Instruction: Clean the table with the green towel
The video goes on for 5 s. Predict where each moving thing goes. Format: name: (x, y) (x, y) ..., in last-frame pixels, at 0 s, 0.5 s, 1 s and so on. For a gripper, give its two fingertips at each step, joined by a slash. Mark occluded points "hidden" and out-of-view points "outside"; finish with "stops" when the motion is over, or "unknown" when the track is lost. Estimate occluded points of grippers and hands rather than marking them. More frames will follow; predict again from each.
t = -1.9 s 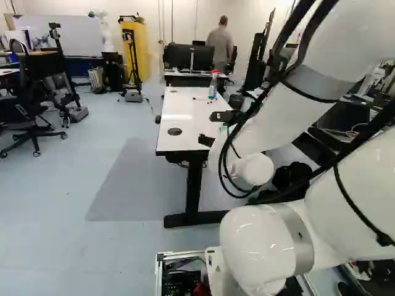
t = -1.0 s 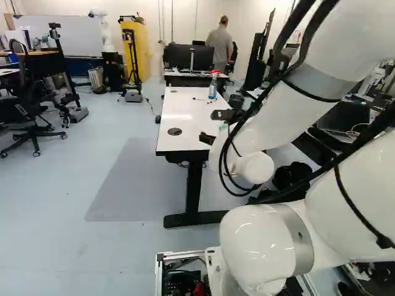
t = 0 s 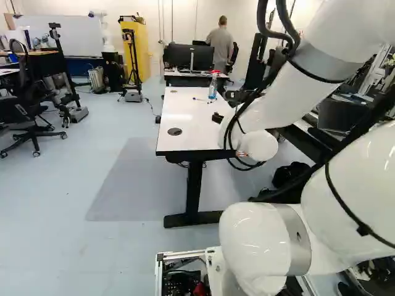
robot's right gripper: (217, 115)/(244, 117) (222, 113)/(248, 116) (226, 117)/(250, 120) (229, 119)/(254, 122) (229, 120)/(253, 123) (229, 120)/(253, 123) (228, 125)/(251, 129) (229, 127)/(250, 130) (237, 129)/(240, 130) (237, 129)/(240, 130) (229, 127)/(250, 130)

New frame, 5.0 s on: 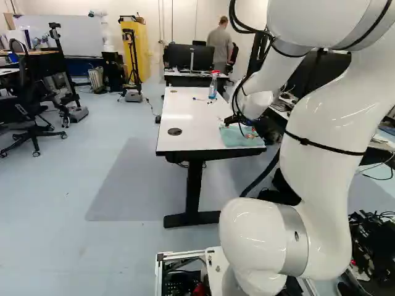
green towel: (241, 136) (240, 136) (240, 136) (240, 136) (241, 136) (238, 132) (231, 129) (223, 125) (214, 124) (207, 124) (203, 124)
robot's right gripper: (229, 127)/(250, 130) (228, 128)/(251, 131) (229, 130)/(248, 132) (236, 132)/(240, 132) (239, 129)/(239, 129) (239, 123)/(240, 123) (232, 114)/(233, 115) (223, 113)/(223, 113) (214, 112)/(214, 112) (205, 112)/(206, 112) (201, 112)/(202, 112)

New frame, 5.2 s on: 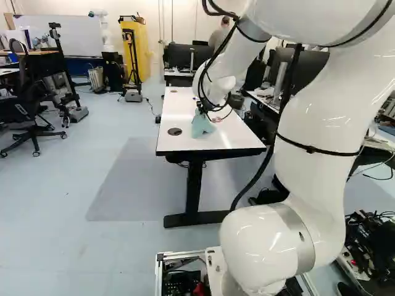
green towel: (202, 125) (202, 128) (202, 129) (202, 129) (201, 129) (196, 128) (192, 129) (195, 130) (199, 129) (198, 126) (195, 126)
robot's right gripper: (201, 114)/(202, 114) (201, 119)/(201, 119) (200, 123)/(201, 123) (201, 126)/(201, 126) (201, 127)/(201, 127) (195, 124)/(196, 124) (189, 126)/(190, 126) (195, 128)/(196, 128) (202, 126)/(203, 126) (199, 123)/(200, 123) (192, 123)/(193, 123)

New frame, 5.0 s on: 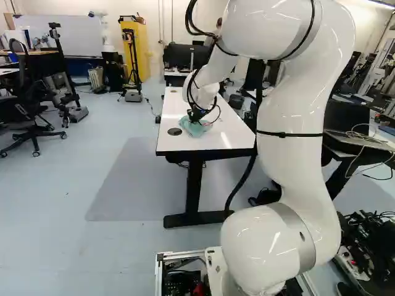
green towel: (195, 126) (194, 129) (196, 130) (197, 130) (198, 130) (201, 133) (201, 133) (205, 129) (210, 126) (217, 124) (221, 122)
robot's right gripper: (192, 123)/(193, 123) (191, 127)/(192, 127) (198, 128)/(198, 128) (198, 123)/(199, 123) (199, 123)/(200, 123) (202, 126)/(202, 126) (202, 127)/(203, 127) (207, 120)/(207, 120) (214, 118)/(214, 118) (221, 116)/(221, 116) (227, 114)/(228, 114)

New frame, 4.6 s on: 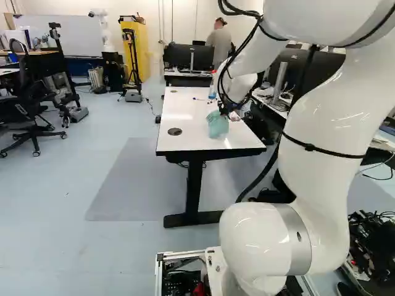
green towel: (218, 124) (221, 122) (225, 119) (226, 119) (225, 120) (225, 121) (226, 121) (224, 121) (222, 120) (220, 120) (216, 119)
robot's right gripper: (222, 115)/(223, 115) (228, 113)/(229, 114) (231, 111)/(231, 111) (228, 110)/(229, 110) (228, 113)/(228, 113) (227, 115)/(228, 115) (227, 116)/(228, 116) (227, 120)/(227, 120) (226, 121)/(227, 121) (221, 118)/(221, 118) (214, 115)/(215, 115)

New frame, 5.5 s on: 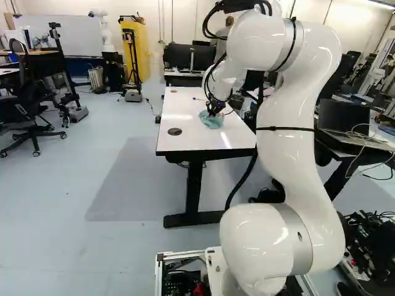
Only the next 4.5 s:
green towel: (212, 119) (214, 122) (218, 123) (224, 123) (225, 121) (222, 118) (219, 118) (216, 119) (213, 120) (213, 123)
robot's right gripper: (210, 117)/(211, 117) (213, 120)/(213, 120) (220, 122)/(220, 122) (227, 121)/(227, 121) (226, 118)/(227, 118) (222, 115)/(222, 115) (216, 113)/(216, 113) (210, 114)/(211, 114) (209, 117)/(210, 117) (211, 120)/(211, 120)

